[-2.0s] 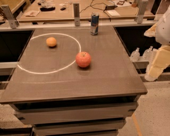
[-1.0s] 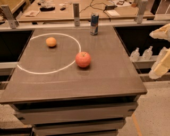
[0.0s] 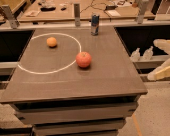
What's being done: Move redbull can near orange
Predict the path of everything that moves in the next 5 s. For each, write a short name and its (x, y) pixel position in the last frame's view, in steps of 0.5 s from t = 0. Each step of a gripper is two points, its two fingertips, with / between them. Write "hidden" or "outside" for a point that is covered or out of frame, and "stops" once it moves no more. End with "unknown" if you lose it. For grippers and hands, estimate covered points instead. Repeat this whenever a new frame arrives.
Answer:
robot gripper: (149, 77)/(155, 42) (142, 74)/(154, 43) (136, 70)/(155, 43) (127, 62)/(146, 37) (117, 53)/(136, 32) (108, 46)/(127, 28) (101, 41)/(119, 25) (98, 39)/(115, 23) (94, 35)/(112, 21) (91, 32)/(109, 20) (88, 31)/(105, 20)

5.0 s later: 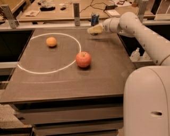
blue and silver Red Bull can: (95, 24) (95, 24) (94, 24) (94, 23) (95, 21) (93, 20) (91, 20) (88, 22) (82, 25) (78, 26) (74, 26)
robot gripper: (88, 31)/(105, 20) (86, 29)/(99, 20) (86, 26)/(94, 20) (88, 23)/(92, 20) (88, 22)/(92, 18) (87, 21)/(91, 17) (84, 20)/(88, 17) (81, 23)/(85, 19) (76, 27)/(80, 22) (71, 28)/(75, 23) (67, 28)/(71, 23)

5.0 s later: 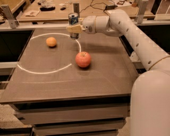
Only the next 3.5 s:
blue and silver Red Bull can: (74, 26) (69, 26) (61, 28) (55, 31) (56, 33) (57, 36) (57, 39) (56, 41)
robot gripper: (67, 28)/(71, 23) (62, 28)/(66, 23) (54, 31)/(58, 25) (48, 34)/(52, 28) (48, 36)/(53, 30) (50, 38)/(54, 33) (50, 41)/(54, 35) (49, 43)/(53, 37)

